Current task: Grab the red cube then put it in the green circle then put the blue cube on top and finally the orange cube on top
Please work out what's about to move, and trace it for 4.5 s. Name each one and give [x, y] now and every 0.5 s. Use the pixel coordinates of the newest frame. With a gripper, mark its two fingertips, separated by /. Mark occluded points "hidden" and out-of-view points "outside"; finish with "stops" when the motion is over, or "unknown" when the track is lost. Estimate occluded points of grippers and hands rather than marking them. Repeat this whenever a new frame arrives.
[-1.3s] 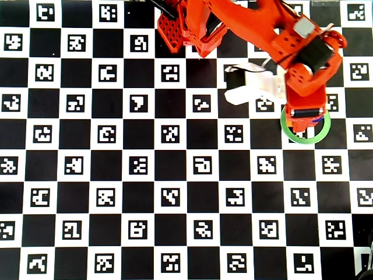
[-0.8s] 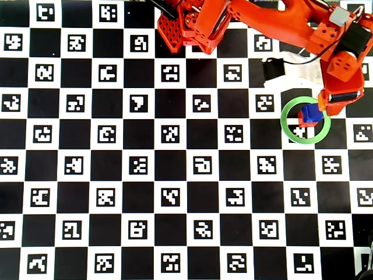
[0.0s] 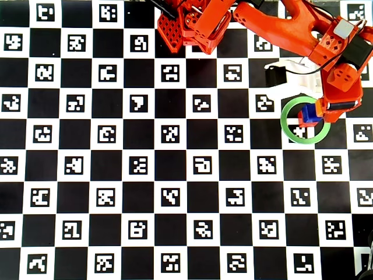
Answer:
orange cube: [326, 107] [320, 109] [316, 110] hidden hidden [316, 110] stops
red robot gripper: [323, 101]/[328, 122] [317, 103]/[322, 126] [314, 104]/[318, 131] [311, 105]/[315, 140] [286, 114]/[290, 154] [230, 130]/[233, 157] [194, 133]/[199, 139] [188, 125]/[194, 127] [185, 113]/[192, 113] [186, 109]/[193, 109]

